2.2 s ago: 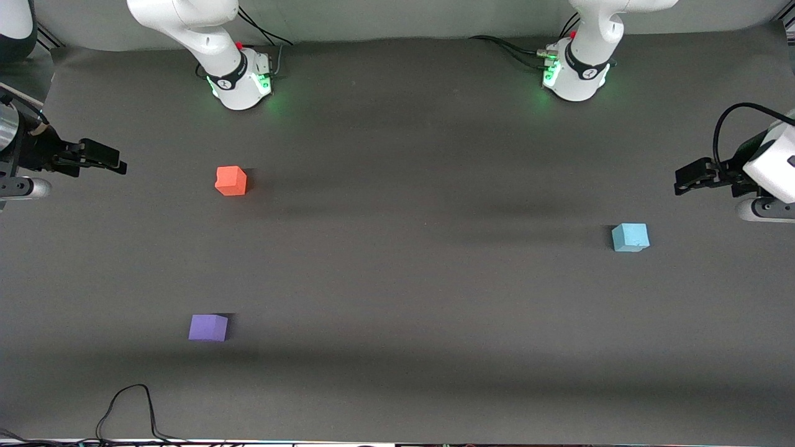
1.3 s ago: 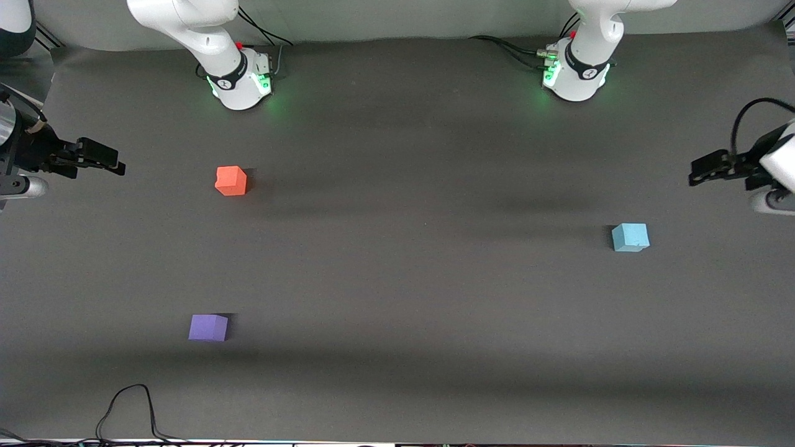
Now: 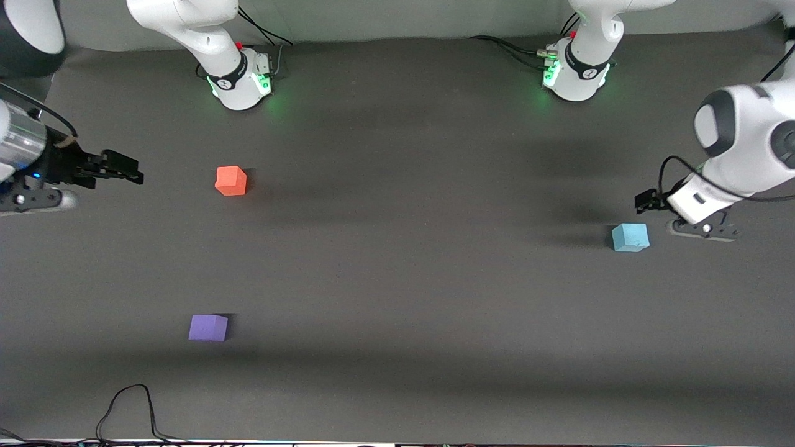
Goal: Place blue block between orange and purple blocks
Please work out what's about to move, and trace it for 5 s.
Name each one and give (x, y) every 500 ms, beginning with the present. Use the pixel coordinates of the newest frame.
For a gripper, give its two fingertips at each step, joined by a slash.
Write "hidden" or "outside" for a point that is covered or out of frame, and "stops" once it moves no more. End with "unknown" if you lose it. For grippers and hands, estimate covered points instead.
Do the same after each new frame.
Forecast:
light blue block: (630, 237) (630, 237) (630, 237) (632, 239) (639, 237) (645, 223) hidden hidden hidden hidden (383, 216)
robot's left gripper: (641, 209)/(680, 214) (623, 228)/(658, 232) (618, 239)/(653, 243) (620, 241)/(642, 244) (635, 244)/(658, 246) (608, 225)/(636, 224) (450, 212)/(475, 208) (374, 215)/(395, 211) (372, 220)/(392, 217) (369, 229)/(402, 222) (452, 233)/(494, 221)
robot's right gripper: (96, 184)/(140, 180) (146, 207)/(186, 201) (154, 209)/(194, 203) (142, 210)/(181, 206) (146, 213)/(185, 208) (147, 213)/(186, 208) (147, 213)/(186, 208) (147, 214)/(185, 208) (149, 214)/(187, 208) (151, 213)/(189, 207) (176, 207)/(213, 200)

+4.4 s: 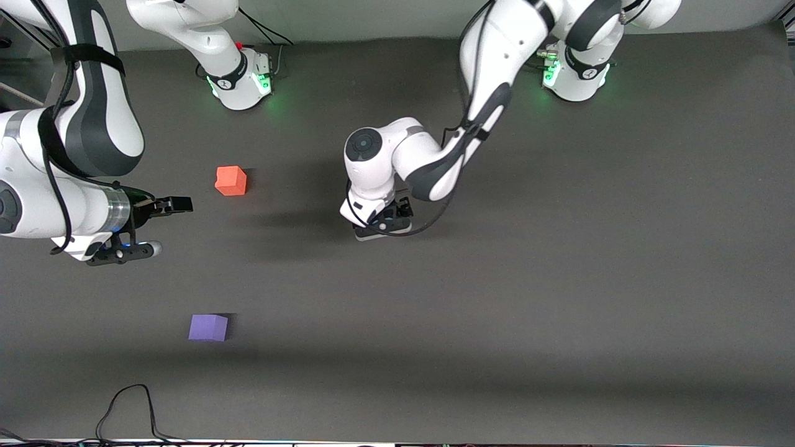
light blue block: hidden hidden (383, 216) (383, 216) (383, 216) (383, 216) (383, 216) (383, 216) (383, 216) (380, 217) (341, 213)
robot's left gripper: (367, 228)/(399, 222) (433, 233)/(474, 221) (583, 226)/(629, 216) (656, 212)/(704, 206) (679, 201)/(729, 199) (688, 188)/(741, 186) (684, 187)/(737, 185) (675, 186)/(728, 186) stops
robot's right gripper: (151, 213)/(189, 207) (169, 209)/(205, 201) (253, 191)/(290, 185) (331, 182)/(367, 184) (363, 186)/(396, 190) (367, 204)/(399, 205) (369, 211)/(401, 211) (372, 214)/(402, 213) (377, 215)/(396, 214) (374, 218)/(394, 216) (335, 215)/(358, 212)

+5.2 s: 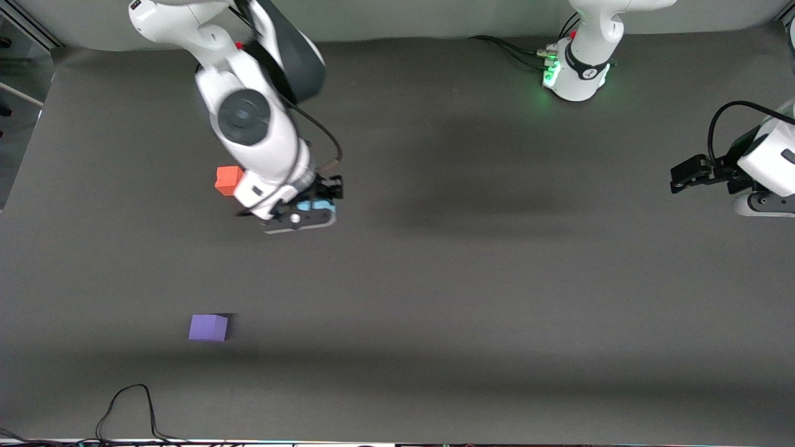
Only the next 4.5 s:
light blue block: (314, 210) (196, 223) (157, 241) (188, 255) (214, 258) (221, 257) stops
robot's right gripper: (306, 206)/(331, 202) (185, 219)/(212, 213) (135, 238)/(160, 233) (181, 256)/(202, 252) (206, 259)/(225, 256) (207, 256)/(234, 254) (194, 257)/(223, 254) (142, 248)/(179, 239) (108, 214)/(155, 202) (112, 198)/(159, 187)

